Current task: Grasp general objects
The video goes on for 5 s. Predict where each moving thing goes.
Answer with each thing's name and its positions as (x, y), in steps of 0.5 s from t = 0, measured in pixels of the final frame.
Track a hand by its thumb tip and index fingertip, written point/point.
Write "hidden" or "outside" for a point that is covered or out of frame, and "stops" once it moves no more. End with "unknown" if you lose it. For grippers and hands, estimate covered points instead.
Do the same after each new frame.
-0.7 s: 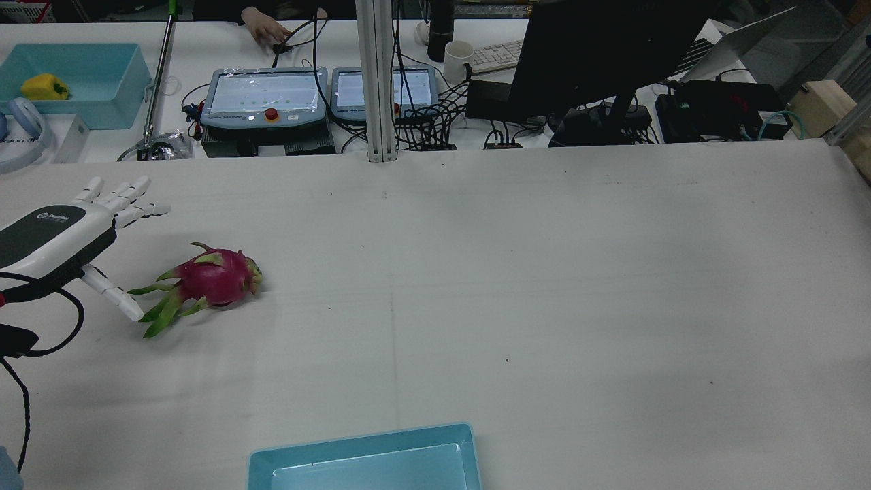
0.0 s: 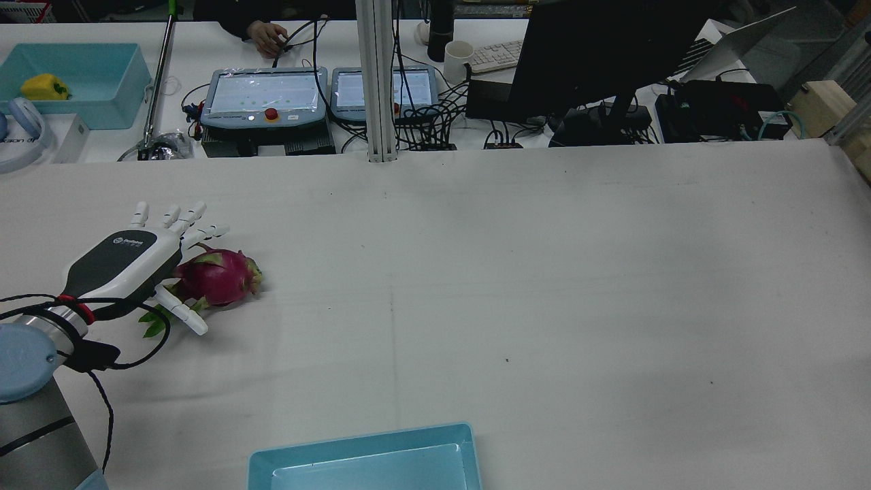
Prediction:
pink dragon fruit: (211, 279) (211, 279) (211, 279) (211, 279) (212, 279) (213, 278) (212, 279) (211, 282) (214, 280) (226, 271) (240, 272)
white five-fingered robot hand: (204, 331)/(227, 229) (209, 331)/(232, 230) (214, 330)/(237, 230) (220, 328)/(242, 228) (228, 324)/(249, 224) (229, 323)/(249, 224) (228, 321)/(240, 233) (229, 320)/(230, 245) (233, 315)/(226, 250) (242, 303)/(239, 238) (253, 306)/(257, 239)

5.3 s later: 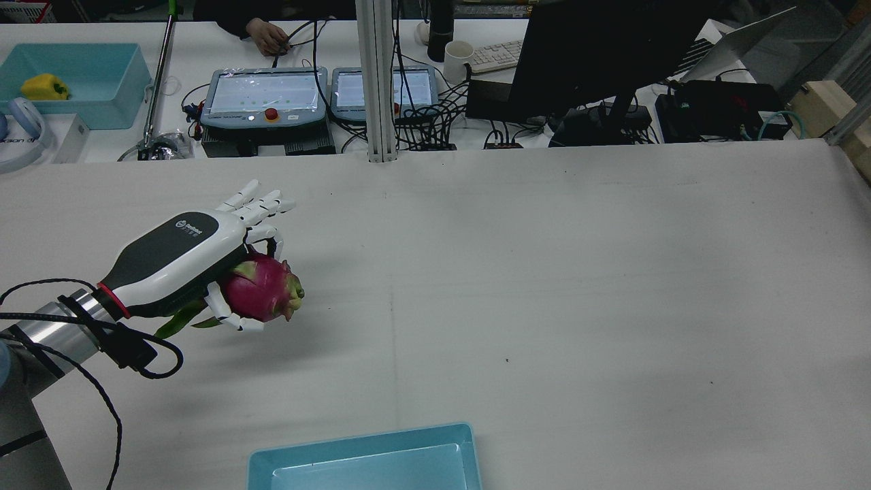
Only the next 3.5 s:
pink dragon fruit: (252, 290) (268, 367) (262, 426) (274, 462) (316, 484) (327, 486) (339, 488) hidden
white five-fingered robot hand: (261, 327)/(275, 257) (271, 409)/(298, 331) (253, 470)/(294, 388) (242, 489)/(310, 429) (282, 489)/(355, 458) (306, 489)/(375, 466) (330, 489)/(395, 474) (343, 489)/(424, 387)

